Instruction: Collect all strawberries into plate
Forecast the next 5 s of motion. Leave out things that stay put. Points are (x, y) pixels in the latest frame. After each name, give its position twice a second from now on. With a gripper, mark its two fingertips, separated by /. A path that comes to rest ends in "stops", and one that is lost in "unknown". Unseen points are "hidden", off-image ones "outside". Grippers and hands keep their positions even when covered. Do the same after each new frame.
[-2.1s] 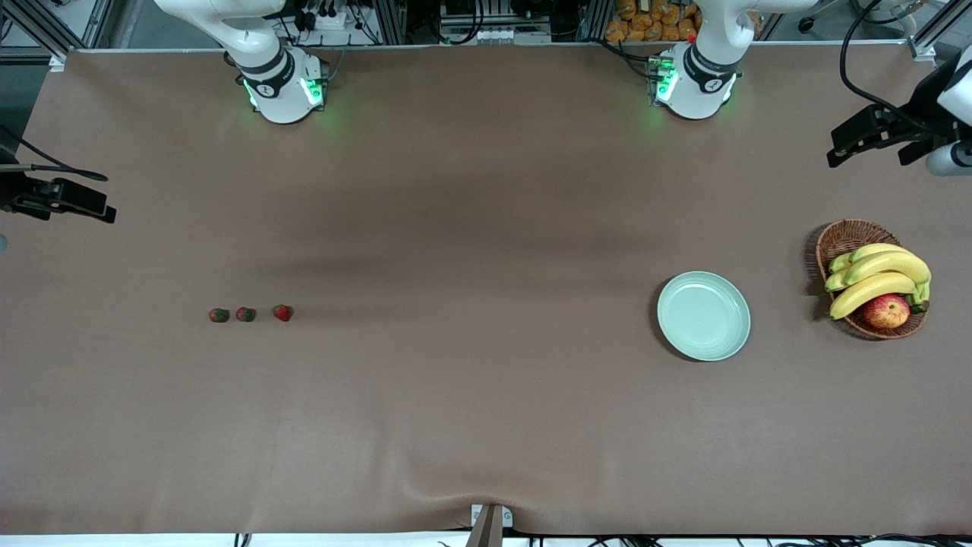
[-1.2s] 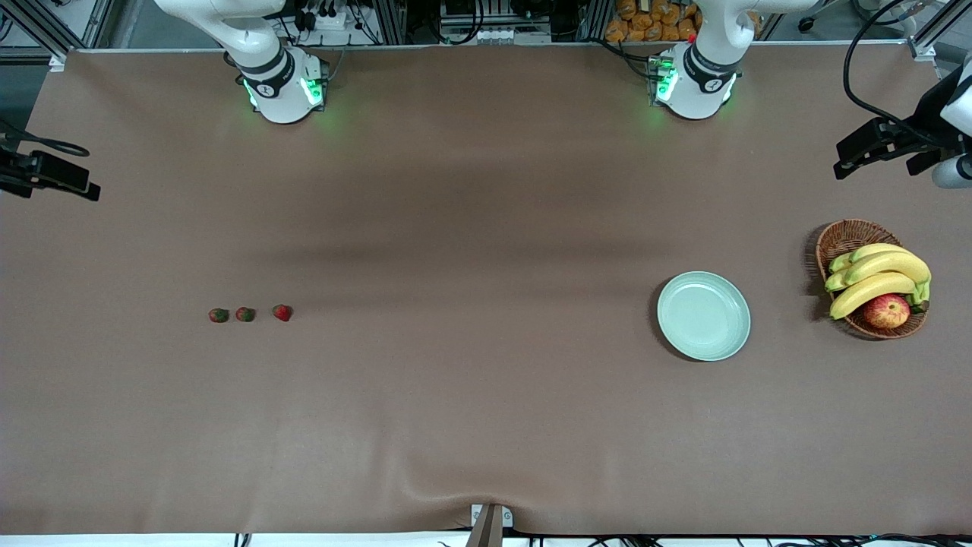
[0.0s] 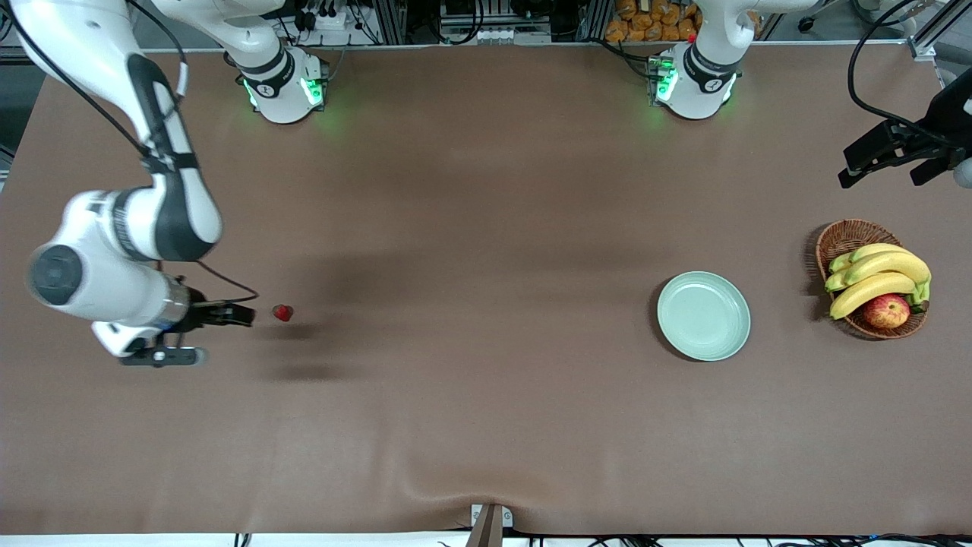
red strawberry: (282, 313) (282, 313) hidden hidden hidden hidden hidden (524, 309) (530, 315) (534, 318) (536, 321)
robot's left gripper: (842, 185)/(909, 180) (836, 185)/(902, 181) (834, 185)/(900, 181) (832, 187)/(899, 183) (841, 189)/(907, 185) (850, 193)/(915, 187) (843, 194)/(907, 189) (823, 198)/(885, 194) (767, 215)/(826, 212) (724, 249)/(780, 249) (613, 295)/(660, 284)
robot's right gripper: (202, 322)/(246, 321) (241, 320)/(282, 318) (255, 317)/(293, 317) (275, 315)/(295, 314) (281, 317)/(294, 317) (327, 333)/(340, 332) (453, 318)/(465, 320) (519, 306)/(531, 309) (520, 307)/(540, 312) (480, 329)/(509, 343) (344, 330)/(382, 345)

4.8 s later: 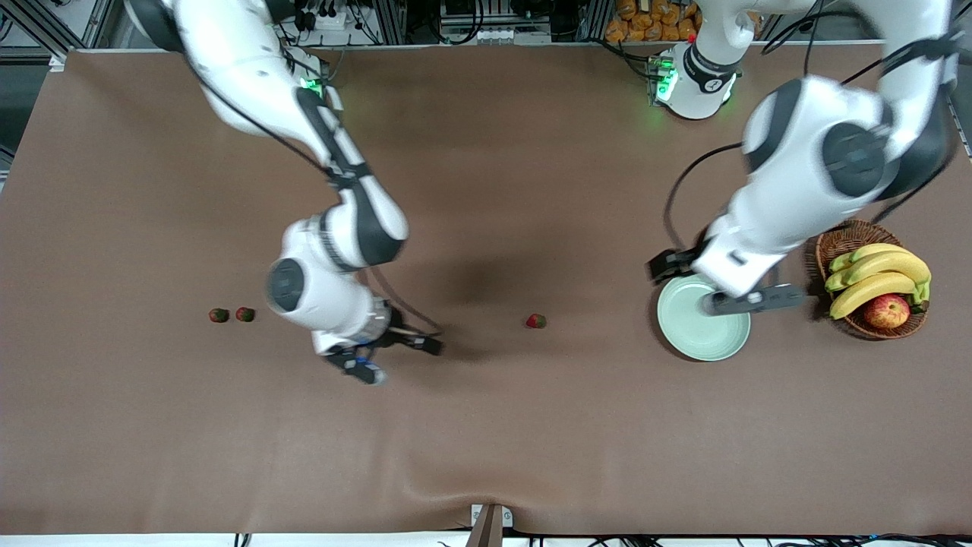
robot's left gripper: (657, 281)/(708, 275) (562, 309)/(601, 288) (529, 322)/(558, 296) (525, 332)/(548, 311) (527, 333)/(549, 315) (533, 329)/(543, 321) (539, 342)/(549, 333) (589, 352)/(600, 343) (698, 333)/(711, 327) (692, 316)/(710, 311) (707, 316)/(749, 305)
robot's right gripper: (406, 334)/(440, 349) (273, 329)/(311, 341) (204, 324)/(243, 333) (200, 317)/(239, 325) (217, 317)/(254, 324) (218, 316)/(254, 323) (222, 310)/(258, 317) (228, 306)/(259, 313) (236, 308)/(254, 312) (238, 320)/(251, 323) (333, 327)/(345, 330)

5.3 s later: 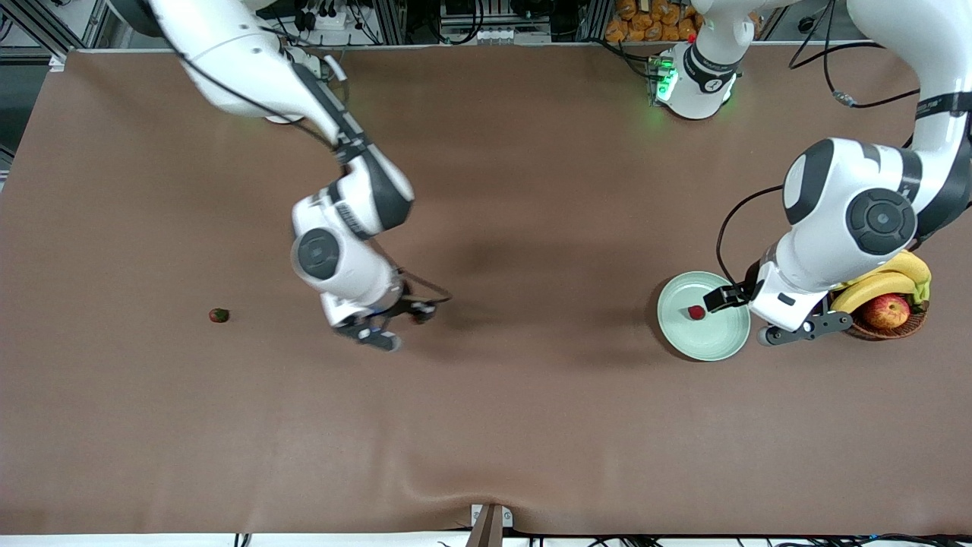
robot's left gripper: (715, 307)/(762, 295) (691, 303)/(740, 294) (674, 302)/(722, 295) (655, 301)/(701, 295) (624, 308)/(667, 302) (550, 305)/(587, 293) (535, 301)/(568, 283) (533, 297)/(554, 285) (541, 301)/(552, 295) (598, 325)/(610, 319) (680, 332)/(694, 327)
robot's right gripper: (415, 310)/(428, 314) (508, 290)/(518, 294) (535, 286)/(546, 290) (517, 295)/(546, 309) (389, 328)/(422, 347) (229, 334)/(267, 350) (179, 324)/(221, 331) (181, 320)/(222, 323) (181, 315)/(220, 318) (192, 314)/(225, 316) (204, 316)/(218, 316)

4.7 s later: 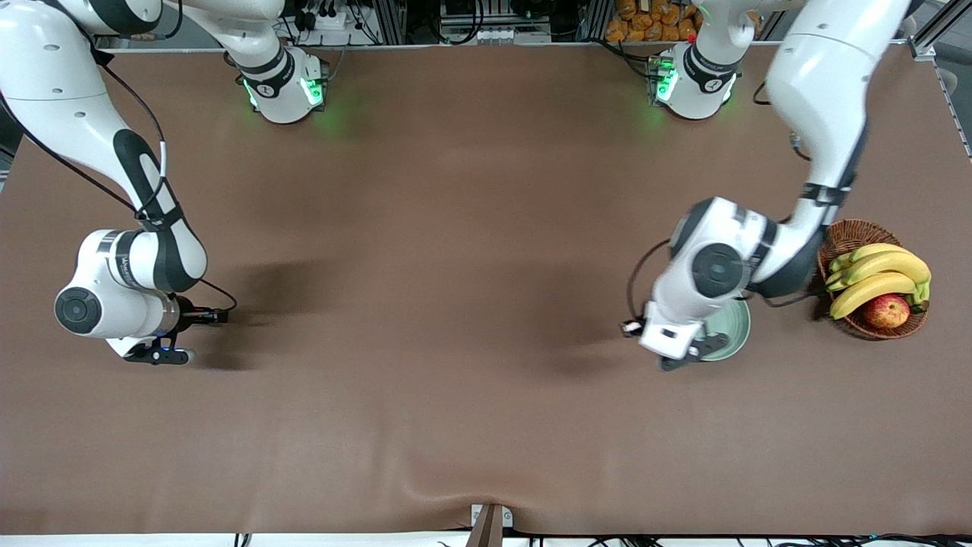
robot's left gripper: (641, 330)/(655, 324) (708, 333)/(722, 329) (710, 335)/(741, 328) (689, 324)/(732, 312) (633, 316)/(673, 300) (589, 312)/(625, 293) (568, 311)/(602, 291) (529, 330)/(560, 306) (513, 352)/(539, 327) (510, 345)/(530, 327) (515, 346)/(525, 338)
robot's right gripper: (197, 315)/(223, 316) (203, 321)/(217, 321) (262, 340)/(276, 340) (410, 326)/(423, 328) (495, 304)/(506, 309) (517, 303)/(529, 308) (485, 317)/(514, 335) (358, 318)/(395, 340) (233, 280)/(281, 291) (124, 263)/(176, 265) (53, 244)/(115, 244)

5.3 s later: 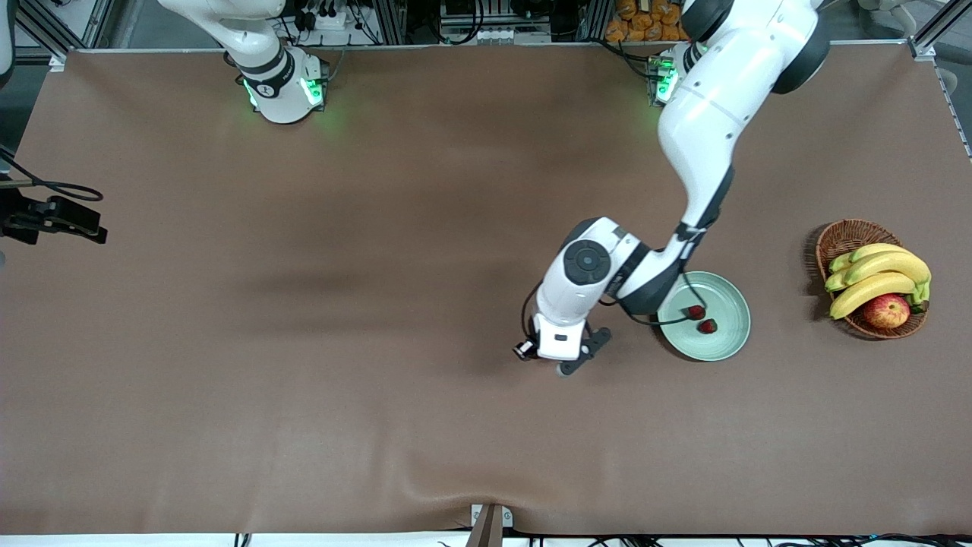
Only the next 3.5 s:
robot's left gripper: (531, 354)/(541, 346) (599, 343)/(612, 338) (671, 309)/(686, 307) (680, 313)/(715, 309) (714, 311)/(765, 303) (749, 276)/(807, 263) (787, 233)/(850, 222) (815, 199)/(878, 193)
robot's right gripper: (40, 238)/(103, 237) (22, 230)/(84, 233) (47, 225)/(103, 224) (40, 220)/(100, 219) (29, 218)/(89, 220) (32, 214)/(91, 219) (46, 208)/(104, 214) (45, 208)/(104, 213)

